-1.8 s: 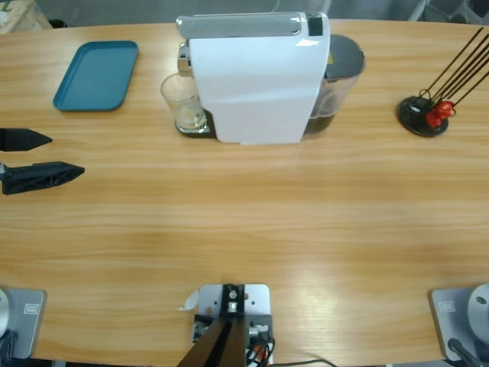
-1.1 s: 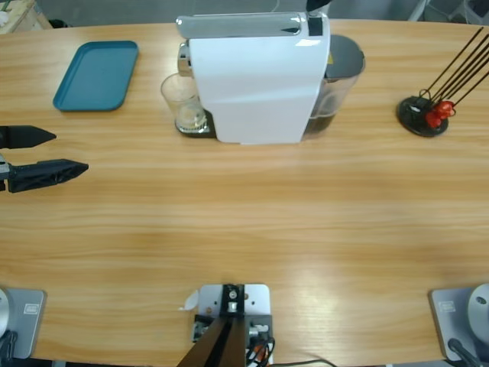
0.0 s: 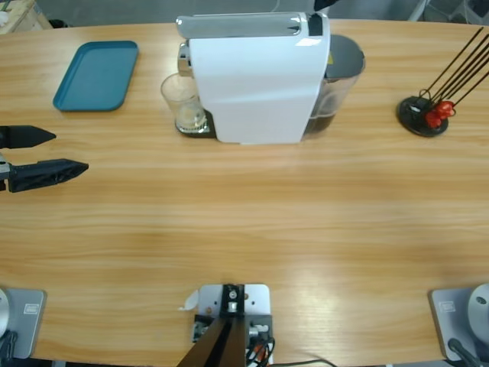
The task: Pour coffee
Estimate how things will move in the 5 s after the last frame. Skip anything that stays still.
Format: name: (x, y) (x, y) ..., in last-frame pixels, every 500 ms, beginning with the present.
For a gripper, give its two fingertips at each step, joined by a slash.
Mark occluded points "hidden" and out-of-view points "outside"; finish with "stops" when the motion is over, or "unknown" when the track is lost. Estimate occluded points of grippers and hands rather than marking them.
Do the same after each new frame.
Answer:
robot's left gripper: (31, 134)/(60, 167) (32, 134)/(61, 167) (32, 133)/(61, 166) (32, 133)/(61, 166) (36, 133)/(65, 167) (41, 122)/(70, 156) (43, 92)/(72, 128) (25, 56)/(58, 91) (28, 66)/(61, 100) (28, 72)/(64, 109) (20, 63)/(60, 98)
robot's right gripper: outside (327, 0)/(327, 0) (326, 6)/(326, 6) outside (377, 51)/(420, 17) (437, 147)/(482, 102) (444, 151)/outside stops

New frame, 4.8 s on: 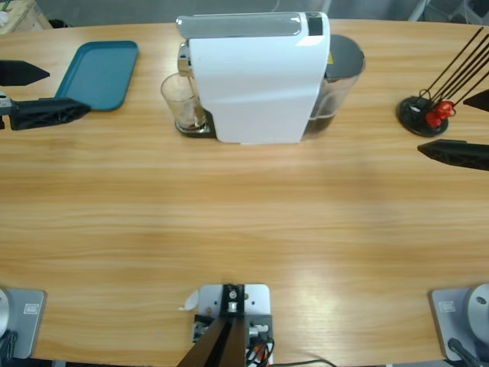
robot's left gripper: (25, 71)/(63, 107) (23, 66)/(61, 103) (22, 71)/(56, 112) (21, 74)/(47, 109) (15, 73)/(40, 109) (18, 72)/(44, 112) (38, 85)/(65, 127) (43, 83)/(78, 121) (46, 84)/(81, 124) (46, 80)/(81, 121) (46, 80)/(81, 121)

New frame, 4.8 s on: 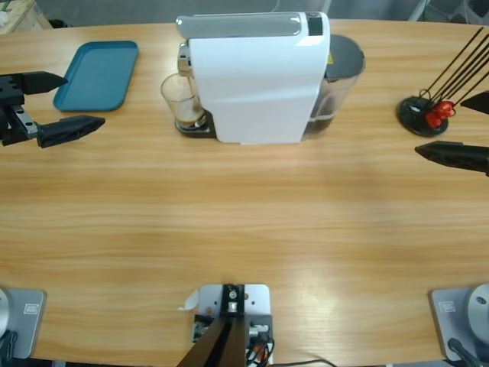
robot's left gripper: (46, 81)/(81, 122) (46, 79)/(81, 121) (46, 79)/(81, 120) (49, 82)/(83, 124) (52, 87)/(85, 130) (68, 80)/(98, 118) (98, 99)/(114, 146) (119, 83)/(135, 125) (132, 69)/(151, 108) (148, 69)/(165, 106) (155, 72)/(171, 107)
robot's right gripper: (439, 150)/(485, 105) (439, 150)/(485, 105) (439, 150)/(485, 105) (438, 150)/(485, 105) (438, 150)/(485, 105) (433, 143)/(479, 100) (409, 136)/(455, 95) (407, 137)/(452, 96) (398, 145)/(441, 106) (397, 147)/(439, 107) (395, 147)/(437, 108)

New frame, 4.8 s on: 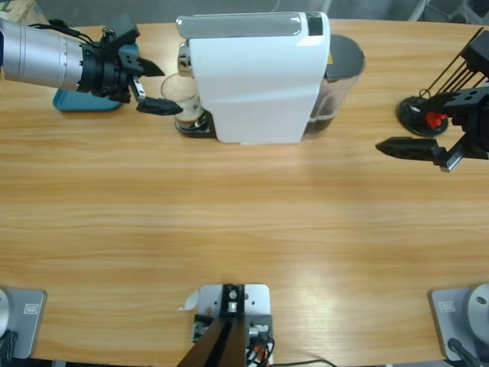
clear glass cup: (184, 102) (184, 102) (183, 101) (182, 99) (178, 96) (167, 89) (156, 82) (93, 64) (72, 54) (85, 64) (87, 64)
robot's left gripper: (152, 70)/(168, 106) (158, 67)/(173, 102) (163, 71)/(176, 100) (170, 74)/(177, 89) (173, 82)/(173, 82) (159, 81)/(159, 81) (144, 68)/(144, 68) (75, 49)/(75, 49) (57, 40)/(57, 40) (55, 46)/(90, 55) (56, 39)/(91, 50)
robot's right gripper: (395, 147)/(437, 107) (390, 147)/(432, 108) (388, 152)/(428, 113) (387, 152)/(427, 114) stops

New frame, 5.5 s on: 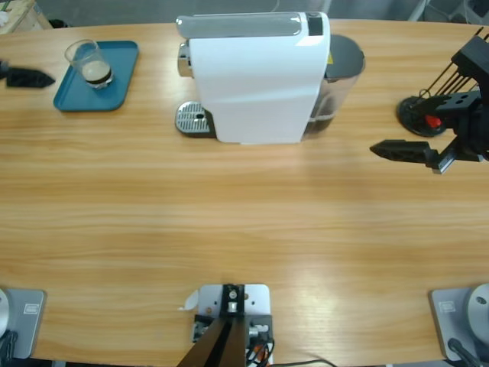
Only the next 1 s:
robot's left gripper: outside/(37, 81) outside/(24, 138) outside/(5, 158)
robot's right gripper: (389, 149)/(430, 110) (394, 148)/(435, 109) (403, 151)/(445, 110)

